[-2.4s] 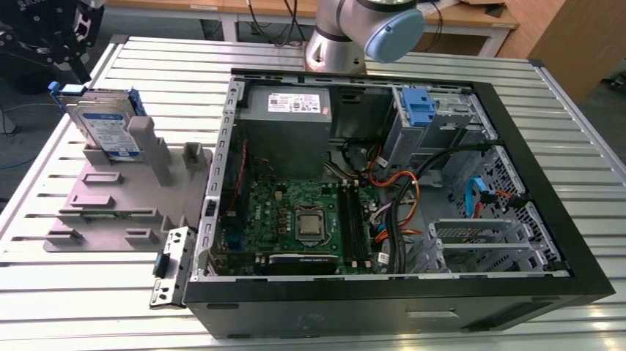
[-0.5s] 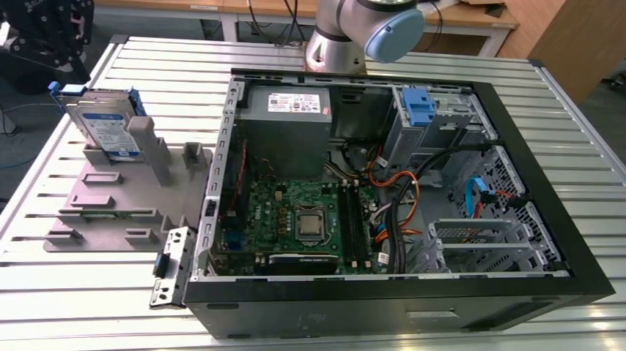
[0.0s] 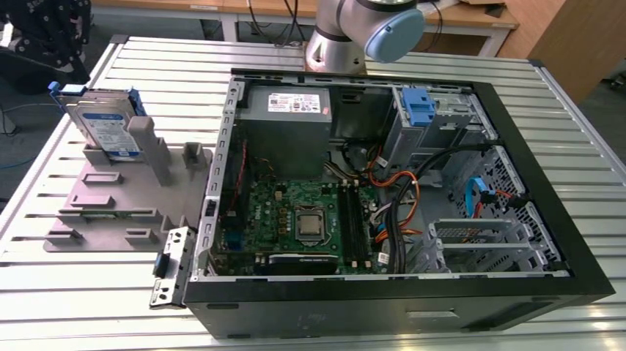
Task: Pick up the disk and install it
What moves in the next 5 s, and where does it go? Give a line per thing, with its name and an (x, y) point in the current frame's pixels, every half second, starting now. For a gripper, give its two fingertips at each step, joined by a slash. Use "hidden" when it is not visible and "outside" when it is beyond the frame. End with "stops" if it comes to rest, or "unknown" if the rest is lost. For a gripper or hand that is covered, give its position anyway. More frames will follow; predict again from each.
gripper: (85, 82)/(84, 83) (84, 83)/(84, 83) (84, 83)/(84, 84) (83, 84)/(83, 84) (84, 85)/(84, 85) (87, 86)/(87, 87) (91, 88)/(91, 88) (94, 91)/(94, 91) stops

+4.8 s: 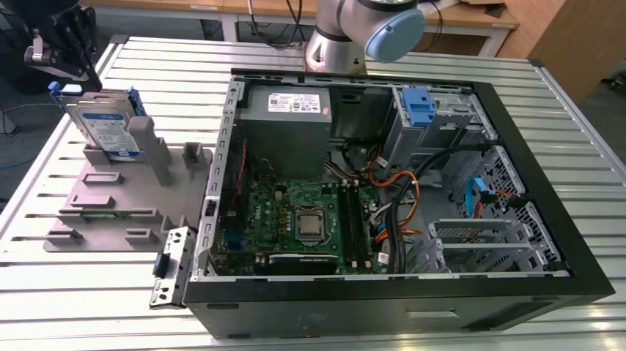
gripper: (96, 90)/(96, 91) (96, 90)/(96, 91) (98, 88)/(95, 94) (100, 83)/(92, 97) (102, 78)/(89, 100) (102, 77)/(88, 101) (103, 79)/(89, 104) (105, 82)/(91, 107) stops

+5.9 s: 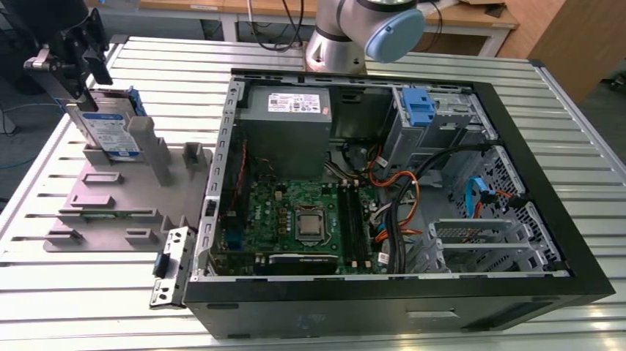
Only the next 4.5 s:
gripper: (107, 87)/(93, 111) (107, 87)/(94, 111) (108, 88)/(94, 113) (110, 92)/(97, 117) (111, 95)/(98, 119) stops

